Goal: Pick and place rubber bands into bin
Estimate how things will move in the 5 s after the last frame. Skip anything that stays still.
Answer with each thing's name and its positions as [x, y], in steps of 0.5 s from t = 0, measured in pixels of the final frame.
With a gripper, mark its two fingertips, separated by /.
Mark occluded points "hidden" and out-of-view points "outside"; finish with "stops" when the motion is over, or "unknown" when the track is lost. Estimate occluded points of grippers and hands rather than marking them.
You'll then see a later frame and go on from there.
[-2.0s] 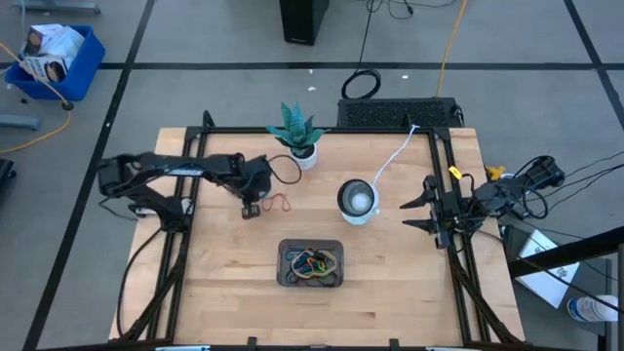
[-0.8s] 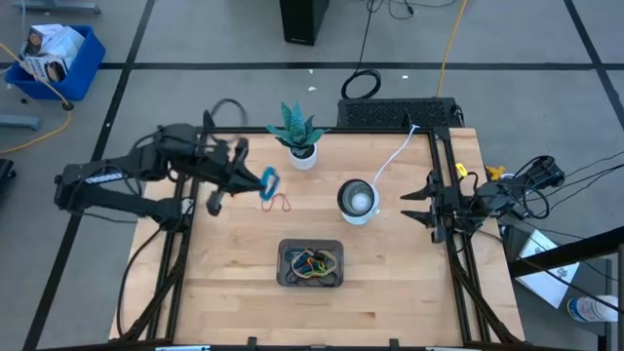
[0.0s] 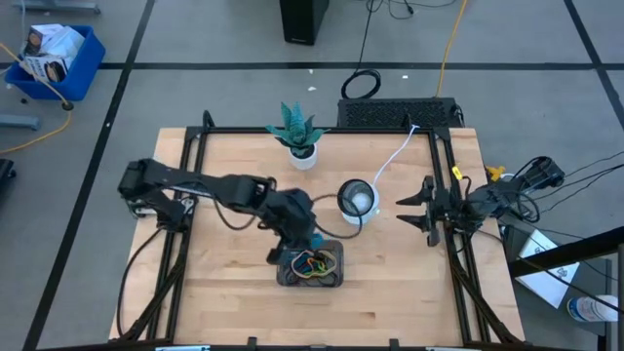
blue clip-like band: [311, 243] [320, 258] stops
robot's left gripper: [309, 246]/[308, 247] [314, 261]/[314, 262] [316, 258]/[315, 261] [318, 248]/[314, 260] [296, 219]/[292, 237] [232, 172]/[243, 183] [218, 177]/[227, 180] [216, 183]/[224, 184] [217, 189]/[226, 189] [224, 190]/[226, 190] [227, 180]/[227, 180]

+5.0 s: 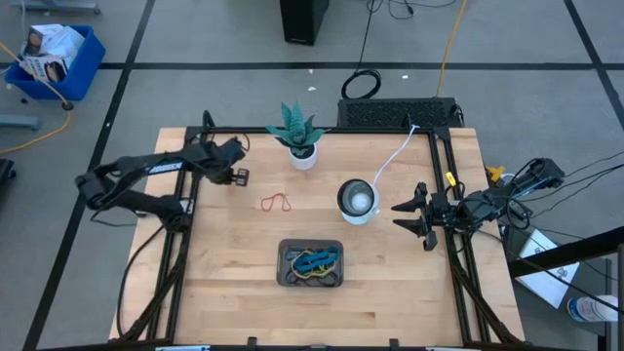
orange rubber band: [229, 183] [241, 163] [215, 154] [262, 181] [289, 243] [301, 257] [300, 259] [299, 258] stops
robot's left gripper: [227, 180]/[227, 180] [241, 157]/[241, 157] [218, 149]/[218, 149] [260, 171]/[260, 171] [291, 235]/[291, 235] [302, 253]/[302, 253] [302, 257]/[302, 257] [306, 255]/[306, 256] [299, 251]/[298, 259] [292, 235]/[291, 246] [265, 154]/[270, 166]

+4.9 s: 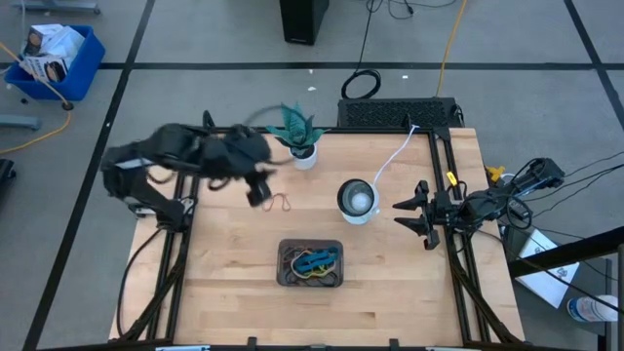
red rubber band: [276, 202] [276, 202] [276, 202] [276, 202] [276, 202] [276, 202] [277, 202] [275, 205] [267, 202] [269, 208] [292, 238]
robot's left gripper: [274, 164]/[279, 176] [253, 154]/[260, 165] [247, 157]/[255, 165] [258, 186]/[265, 192] [260, 195]/[267, 200] [259, 199]/[266, 204] [261, 203]/[264, 205] [264, 205]/[264, 205] [256, 213]/[256, 213] [254, 186]/[254, 186] [297, 223]/[297, 223]

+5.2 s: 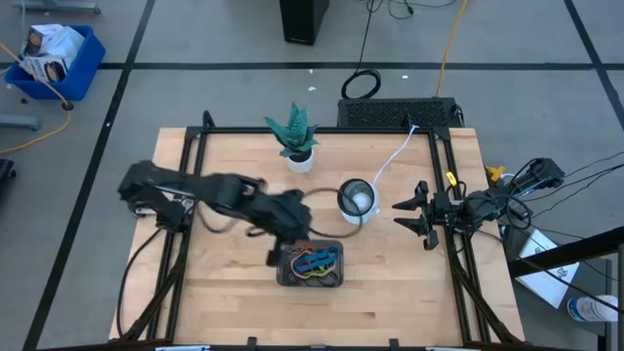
red rubber band: [303, 254] [314, 262] stops
robot's left gripper: [306, 236]/[306, 236] [314, 252]/[314, 253] [313, 254]/[313, 254] [312, 250]/[312, 258] [310, 218]/[309, 234] [270, 169]/[270, 186] [236, 160]/[239, 173] [223, 165]/[226, 176] [238, 174]/[241, 184] stops
robot's right gripper: [395, 218]/[393, 206] [395, 218]/[393, 207] [395, 218]/[393, 207] [395, 218]/[393, 207] [395, 218]/[393, 207] [408, 210]/[406, 198] [420, 192]/[420, 180] [412, 195]/[413, 183] [402, 205]/[402, 194] [399, 210]/[398, 198] [395, 198]/[398, 188]

